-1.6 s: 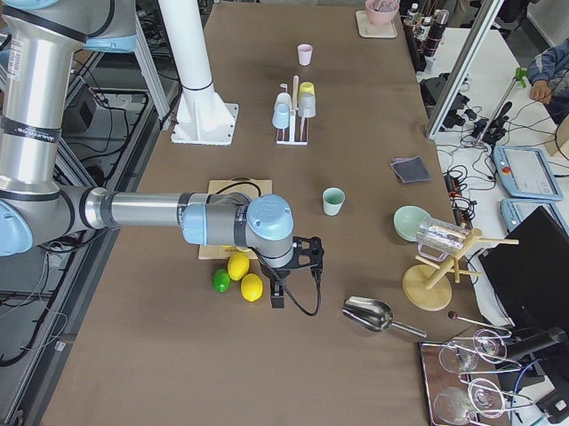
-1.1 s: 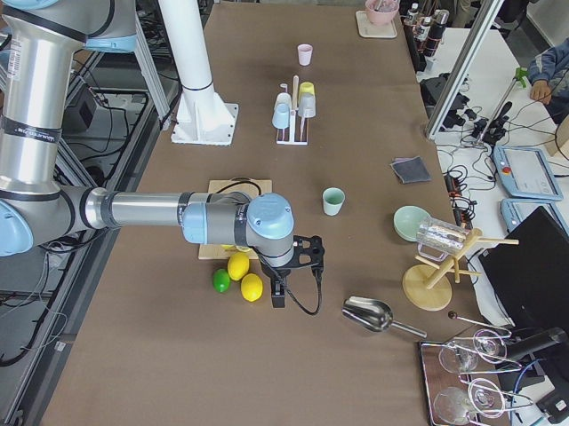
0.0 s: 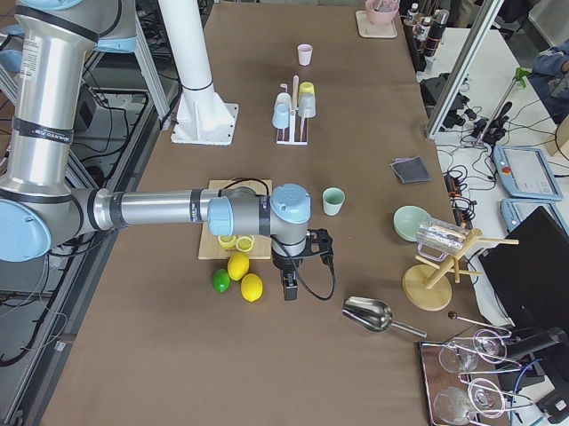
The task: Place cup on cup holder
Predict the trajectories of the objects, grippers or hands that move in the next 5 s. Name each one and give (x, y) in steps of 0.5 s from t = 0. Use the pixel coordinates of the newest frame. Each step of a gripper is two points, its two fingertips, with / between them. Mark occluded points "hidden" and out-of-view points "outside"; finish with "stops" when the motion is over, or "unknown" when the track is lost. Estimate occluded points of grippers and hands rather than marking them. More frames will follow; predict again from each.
robot's left gripper: outside outside outside outside outside outside (332, 1)/(329, 10) (338, 22)/(333, 32) (334, 37)/(328, 47) (327, 48)/(320, 57) (321, 52)/(314, 61)
robot's right gripper: (284, 268)/(288, 297) (280, 260)/(286, 289) (279, 260)/(286, 288) (283, 253)/(291, 280) (302, 226)/(313, 251) (315, 197)/(330, 216) (324, 183)/(340, 200) (335, 172)/(352, 187) (336, 167)/(352, 180) (328, 175)/(345, 187) (329, 188)/(349, 198)

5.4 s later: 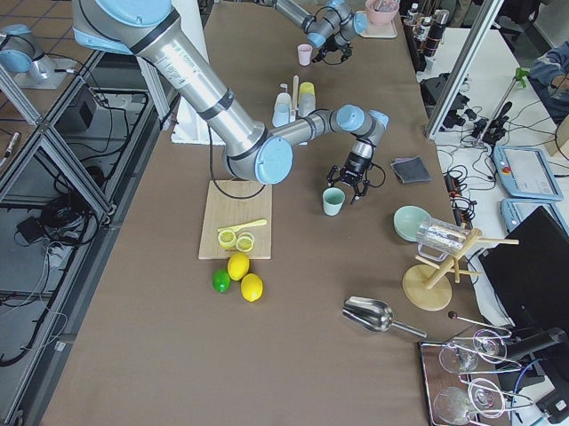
mint green cup: (333, 201) (333, 201) (333, 201) (333, 201) (333, 201) (333, 202) (333, 202) (332, 203) (332, 204) (339, 203) (345, 199)
pink cup: (305, 54) (305, 54) (305, 54) (305, 54) (305, 54) (305, 54) (305, 54) (304, 53) (304, 51) (312, 42) (320, 34)
robot's left gripper: (318, 54)/(311, 63) (314, 54)/(308, 63) (312, 54)/(306, 63) (310, 55)/(305, 64) (308, 57)/(303, 66) (306, 58)/(302, 67) (305, 57)/(301, 66) (304, 57)/(300, 65) (304, 55)/(300, 61) (307, 45)/(301, 51) (325, 36)/(317, 42)
robot's right gripper: (329, 194)/(349, 204) (326, 196)/(346, 206) (322, 196)/(342, 206) (321, 198)/(342, 206) (319, 200)/(341, 207) (320, 202)/(342, 209) (319, 205)/(341, 212) (318, 207)/(340, 214) (319, 210)/(339, 215) (324, 212)/(341, 217) (333, 208)/(351, 213)

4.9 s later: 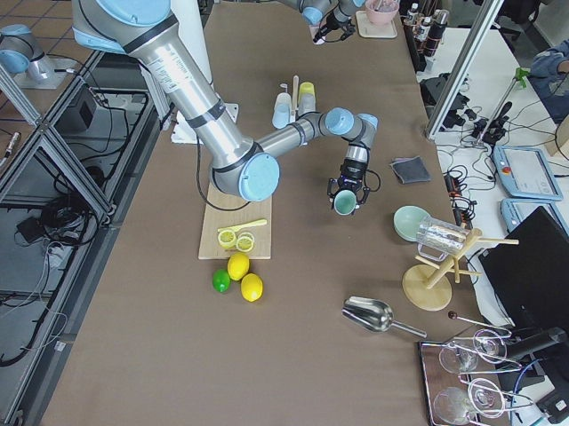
mint green cup: (345, 202) (344, 187) (343, 172) (336, 162) (332, 143) (331, 123) (332, 102) (333, 82) (329, 81) (324, 82) (320, 83)
pink cup: (318, 35) (326, 30) (332, 27) (330, 28) (324, 27) (317, 28) (310, 30) (302, 32) (291, 41) (280, 51) (272, 59)
robot's left gripper: (321, 38)/(314, 43) (334, 35)/(325, 39) (336, 30)/(326, 35) (335, 32)/(325, 36) (333, 32)/(322, 35) (324, 31)/(313, 31) (317, 28)/(304, 26) (312, 33)/(298, 32) (306, 34)/(292, 33) (292, 46)/(278, 48) (281, 59)/(267, 61)
robot's right gripper: (332, 210)/(350, 215) (334, 195)/(352, 200) (332, 176)/(350, 182) (327, 162)/(344, 167) (324, 140)/(340, 148) (327, 111)/(342, 121) (333, 88)/(348, 99) (327, 74)/(338, 87) (316, 74)/(326, 88) (318, 82)/(329, 93) (313, 77)/(325, 87)

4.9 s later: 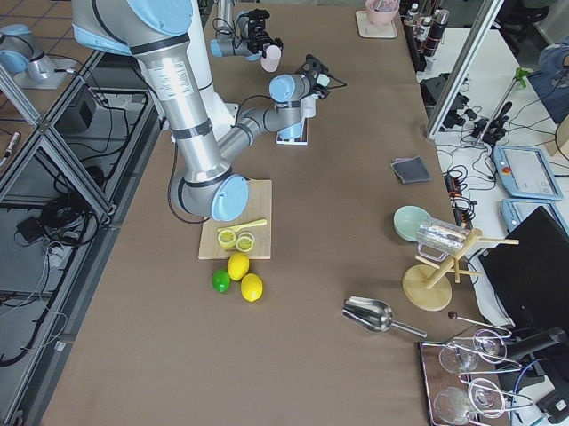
mint green cup: (320, 83) (317, 84) (315, 85) (314, 88) (313, 91) (314, 93) (314, 94) (314, 94) (312, 100) (307, 112) (306, 115)
pink cup: (271, 59) (275, 62) (278, 65) (281, 67) (284, 70) (286, 73) (287, 76) (287, 78) (286, 82) (284, 87) hidden
robot's left gripper: (281, 56)/(267, 58) (283, 62)/(269, 64) (289, 62)/(275, 66) (293, 66)/(280, 70) (295, 67)/(282, 72) (296, 70)/(283, 74) (297, 73)/(284, 78) (297, 75)/(284, 80) (296, 77)/(284, 82) (298, 74)/(281, 80) (306, 61)/(289, 68)
robot's right gripper: (315, 78)/(327, 88) (308, 78)/(320, 87) (311, 84)/(324, 91) (311, 87)/(324, 94) (307, 89)/(320, 96) (308, 90)/(321, 97) (311, 91)/(324, 98) (311, 92)/(323, 100) (309, 92)/(321, 100) (305, 89)/(322, 100) (304, 88)/(321, 99)

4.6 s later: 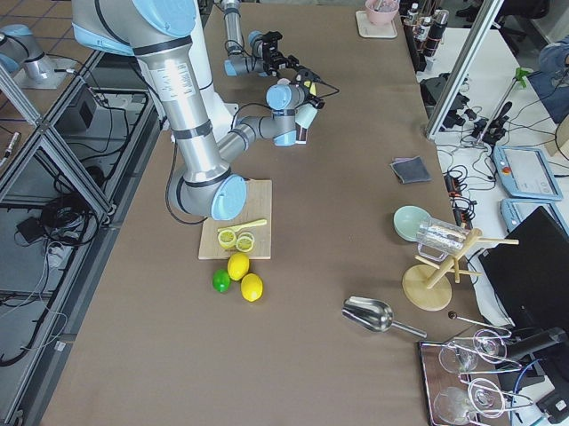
robot's left gripper: (298, 73)/(281, 79) (313, 56)/(295, 63) (345, 45)/(328, 50) (364, 31)/(351, 38) (356, 23)/(346, 30) (336, 15)/(330, 24) (326, 3)/(325, 12) outside/(323, 2) outside stops
robot's right gripper: (304, 89)/(321, 100) (304, 87)/(321, 99) (298, 78)/(315, 91) (302, 90)/(317, 104) (313, 117)/(325, 133) (328, 166)/(333, 187) (323, 229)/(320, 255) (303, 274)/(298, 303) (301, 277)/(297, 306) (304, 273)/(304, 303) (303, 271)/(304, 302)

